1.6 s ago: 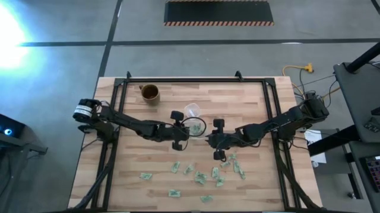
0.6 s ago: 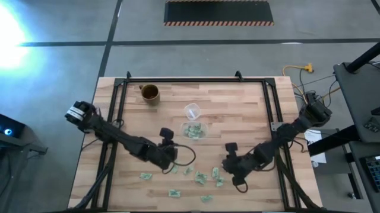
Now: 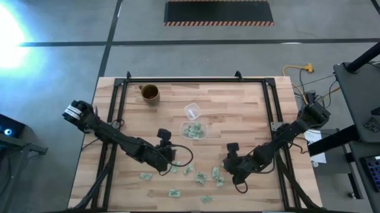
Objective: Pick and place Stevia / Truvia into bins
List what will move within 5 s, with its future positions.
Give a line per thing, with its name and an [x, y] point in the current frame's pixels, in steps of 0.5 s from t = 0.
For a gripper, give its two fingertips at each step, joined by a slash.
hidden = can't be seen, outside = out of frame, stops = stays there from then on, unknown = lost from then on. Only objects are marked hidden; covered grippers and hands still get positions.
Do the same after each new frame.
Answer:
green sweetener packet: [225, 164] [225, 164] [225, 164] [224, 164] hidden [197, 128] [195, 128] stops
robot's left gripper: [177, 145]/[176, 149] [176, 145]/[176, 149] [176, 145]/[176, 149] [176, 145]/[176, 149] [176, 145]/[176, 149] [175, 145]/[175, 149] [175, 145]/[175, 149] [175, 147]/[174, 150] [177, 158]/[177, 162] [177, 160]/[176, 163] [178, 162]/[177, 166]
robot's right gripper: [224, 166]/[223, 161] [224, 167]/[223, 161] [224, 166]/[223, 162] [222, 161]/[222, 161] [207, 148]/[207, 147] [197, 131]/[197, 130] [195, 128]/[195, 127] [196, 130]/[196, 125] [202, 136]/[201, 131] stops

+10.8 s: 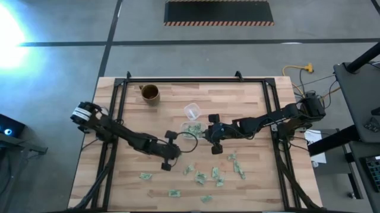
robot's left gripper: [181, 152]/[181, 153] [186, 131]/[186, 131] [190, 125]/[190, 125] [190, 124]/[190, 127] [183, 133]/[183, 139] [178, 144]/[177, 150] stops
robot's right gripper: [203, 136]/[203, 134] [203, 136]/[203, 134] [203, 136]/[203, 134] [203, 136]/[203, 134] [207, 147]/[207, 145] [226, 157]/[226, 155] [228, 158]/[228, 155] [229, 159]/[229, 155] [230, 159]/[230, 155] [230, 155]/[230, 154] [222, 153]/[222, 152]

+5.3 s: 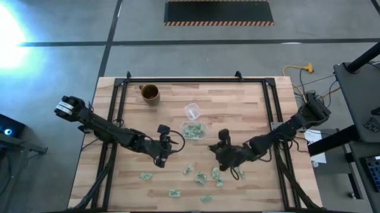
green sweetener packet: [210, 147] [201, 129] [197, 126] stops
robot's left gripper: [178, 144]/[177, 150] [178, 144]/[177, 149] [178, 144]/[177, 149] [178, 144]/[177, 150] [178, 144]/[177, 150] [174, 151]/[172, 156] [157, 170]/[155, 176] [150, 178]/[149, 184] [149, 177]/[149, 182] [147, 174]/[146, 177] [146, 174]/[146, 174]
robot's right gripper: [208, 146]/[208, 146] [201, 127]/[201, 127] [198, 125]/[198, 125] [196, 126]/[196, 126] [196, 128]/[196, 125] [199, 133]/[199, 127] [199, 137]/[199, 132] stops

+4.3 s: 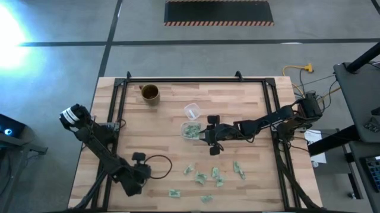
robot's left gripper: [147, 174]/[147, 178] [146, 174]/[146, 175] [150, 168]/[150, 168] [165, 147]/[165, 147] [185, 133]/[185, 133] [192, 126]/[192, 126] [194, 128]/[194, 128] [194, 125]/[194, 129] [188, 136]/[188, 141] [179, 153]/[177, 158] [178, 152]/[177, 156]
robot's right gripper: [199, 138]/[199, 133] [199, 138]/[199, 134] [199, 138]/[199, 134] [199, 138]/[199, 134] [201, 138]/[201, 134] [202, 138]/[201, 135] [202, 138]/[202, 135] [202, 138]/[202, 135] [203, 150]/[202, 148] [219, 170]/[218, 168] [233, 168]/[233, 165]

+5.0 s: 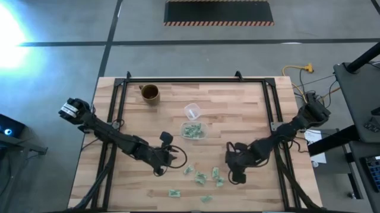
robot's right gripper: [233, 168]/[233, 165] [236, 162]/[236, 159] [234, 164]/[236, 157] [235, 166]/[237, 159] [235, 166]/[238, 159] [236, 165]/[238, 160] [230, 161]/[231, 160] [211, 151]/[211, 151] [201, 129]/[201, 129] [196, 124]/[196, 124] [195, 125]/[196, 125]

